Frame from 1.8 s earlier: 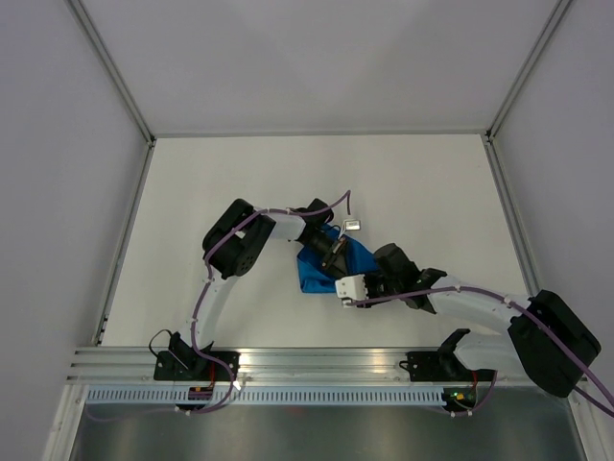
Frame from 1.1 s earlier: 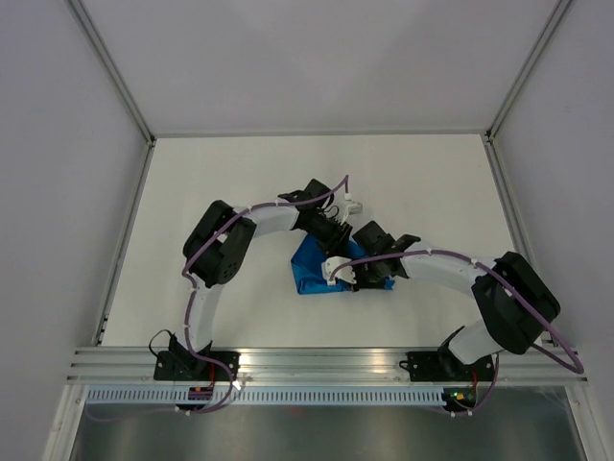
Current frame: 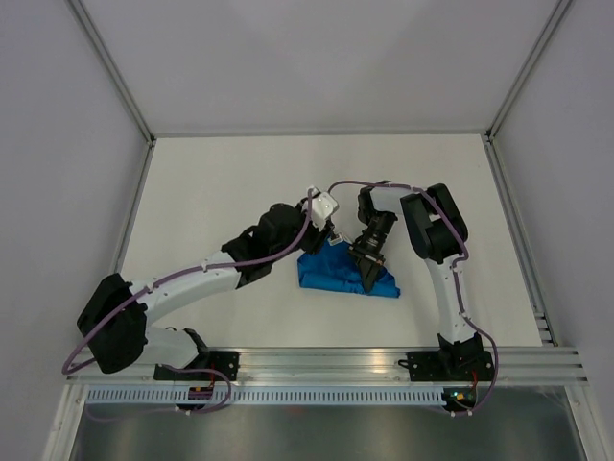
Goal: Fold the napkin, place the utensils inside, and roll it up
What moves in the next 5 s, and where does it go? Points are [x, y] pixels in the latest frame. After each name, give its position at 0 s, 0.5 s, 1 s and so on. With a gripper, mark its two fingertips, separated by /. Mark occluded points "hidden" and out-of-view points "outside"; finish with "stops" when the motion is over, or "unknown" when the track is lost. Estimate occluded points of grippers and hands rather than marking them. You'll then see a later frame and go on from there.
blue napkin: [343, 271] [343, 269] [344, 268] [347, 266] [351, 267] [351, 266] [349, 265] [346, 264] [344, 262] [343, 258] [343, 257]
robot's left gripper: [322, 220]/[333, 231] [345, 277]/[351, 293] [351, 281]/[355, 293] [358, 285]/[359, 288] [359, 281]/[359, 285] [358, 277]/[358, 279] [356, 277]/[357, 278] [355, 278]/[356, 279] [346, 247]/[350, 251] [316, 209]/[324, 215] [327, 241]/[337, 253]
robot's right gripper: [366, 291]/[366, 291] [366, 291]/[367, 290] [366, 291]/[367, 290] [367, 286]/[370, 283] [368, 234]/[373, 225] [385, 252]/[392, 235] [368, 295]/[369, 271] [364, 281]/[364, 275] [362, 279]/[362, 276] [363, 274]/[363, 272] [362, 272]/[362, 271]

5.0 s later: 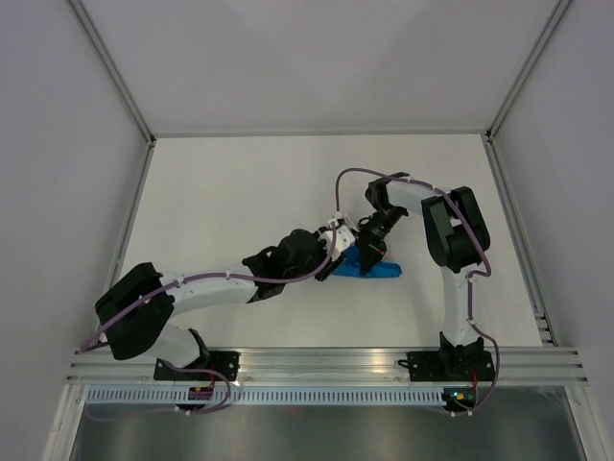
robot's left gripper: [332, 246]/[341, 259] [347, 263]/[352, 279] [354, 269]/[358, 285] [358, 275]/[358, 279] [360, 274]/[361, 278] [361, 271]/[361, 274] [358, 270]/[359, 271] [356, 274]/[357, 275] [352, 267]/[355, 270] [332, 230]/[337, 235] [302, 214]/[311, 220]
robot's right gripper: [362, 273]/[362, 271] [365, 281]/[365, 280] [365, 281]/[365, 279] [366, 281]/[366, 279] [365, 267]/[368, 253] [385, 232]/[397, 213] [372, 278]/[379, 250] [362, 284]/[364, 260] [363, 274]/[364, 270] [361, 275]/[361, 271] [360, 268]/[360, 265]

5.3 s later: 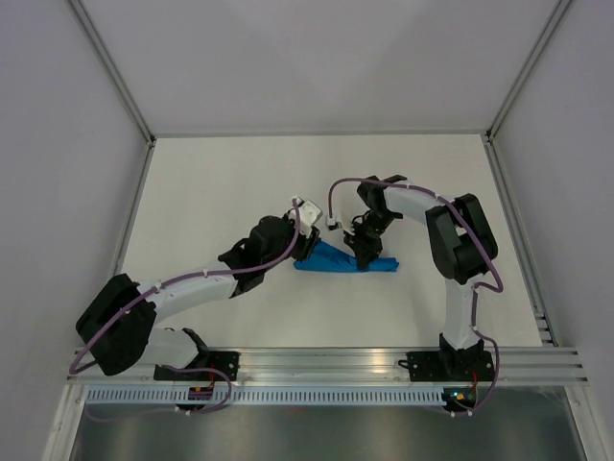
blue napkin: [343, 259] [346, 263] [349, 266] [353, 265] [358, 265] [360, 263] [361, 261] [358, 266] [356, 270] stops
robot's left gripper: [310, 228]/[320, 237] [347, 259]/[352, 273] [352, 262]/[357, 276] [359, 270]/[359, 270] [362, 269]/[362, 269] [364, 265]/[364, 265] [364, 263]/[364, 263] [362, 270]/[362, 270] [359, 271]/[361, 272] [352, 248]/[355, 252] [324, 221]/[330, 227]
robot's right gripper: [359, 268]/[359, 265] [361, 272]/[361, 270] [363, 275]/[363, 274] [366, 279]/[366, 271] [367, 258]/[370, 242] [389, 224]/[401, 206] [382, 270]/[390, 241] [369, 280]/[372, 252] [369, 279]/[369, 268] [369, 277]/[368, 272] [370, 273]/[370, 269]

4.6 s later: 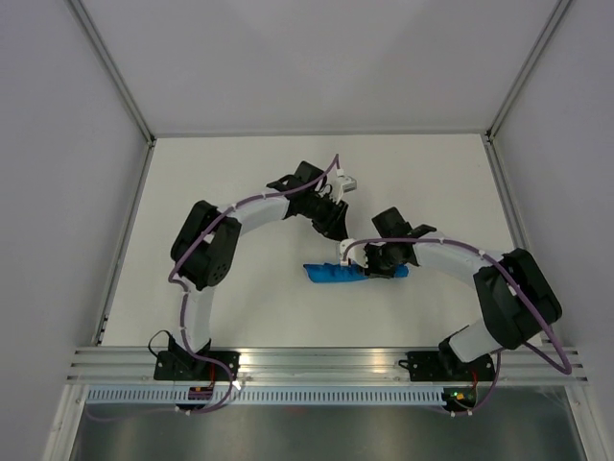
blue napkin: [356, 273] [355, 269] [355, 269] [356, 269] [357, 268] [361, 264] [363, 256] [360, 251] stops
robot's left gripper: [343, 236]/[347, 241] [314, 225]/[322, 231] [337, 256]/[344, 268] [353, 263]/[357, 276] [356, 265]/[359, 275] [359, 265]/[360, 271] [361, 256]/[363, 261] [360, 251]/[362, 256] [359, 249]/[362, 253] stops
robot's right gripper: [369, 276]/[369, 271] [370, 272]/[370, 269] [370, 271]/[369, 269] [370, 271]/[369, 268] [370, 271]/[369, 269] [373, 272]/[371, 260] [376, 239]/[380, 223] [383, 234]/[389, 216] [387, 244]/[394, 227] [388, 243]/[396, 231] [387, 245]/[395, 236]

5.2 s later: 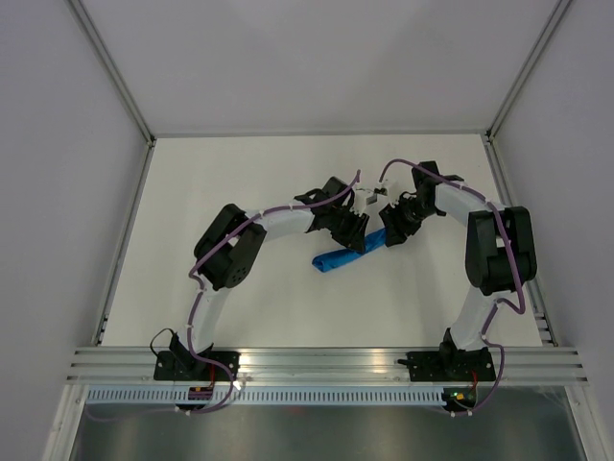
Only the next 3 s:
robot's left gripper: [358, 247]/[363, 250] [357, 244]/[364, 249] [357, 236]/[365, 241] [350, 222]/[359, 227] [325, 217]/[334, 222] [275, 211]/[289, 216] [251, 215]/[268, 219]
robot's right gripper: [387, 244]/[395, 235] [387, 243]/[395, 234] [388, 241]/[396, 231] [391, 243]/[400, 234] [404, 234]/[415, 226] [446, 219]/[462, 215] [456, 207]/[476, 203]

